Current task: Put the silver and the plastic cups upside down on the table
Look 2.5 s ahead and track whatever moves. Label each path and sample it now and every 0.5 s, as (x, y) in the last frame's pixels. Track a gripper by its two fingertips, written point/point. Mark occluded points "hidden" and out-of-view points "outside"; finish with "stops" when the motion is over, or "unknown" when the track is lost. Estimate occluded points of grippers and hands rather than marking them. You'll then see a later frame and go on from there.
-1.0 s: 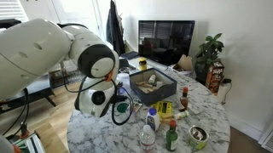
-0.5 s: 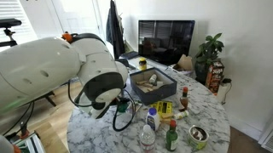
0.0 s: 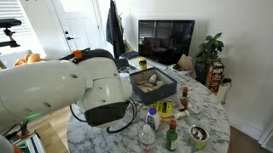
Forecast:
gripper: (124, 84)/(115, 85) (120, 91)/(110, 92) (115, 92)/(104, 93) (110, 91)/(98, 92) (103, 86)/(91, 85) (101, 77)/(89, 77)

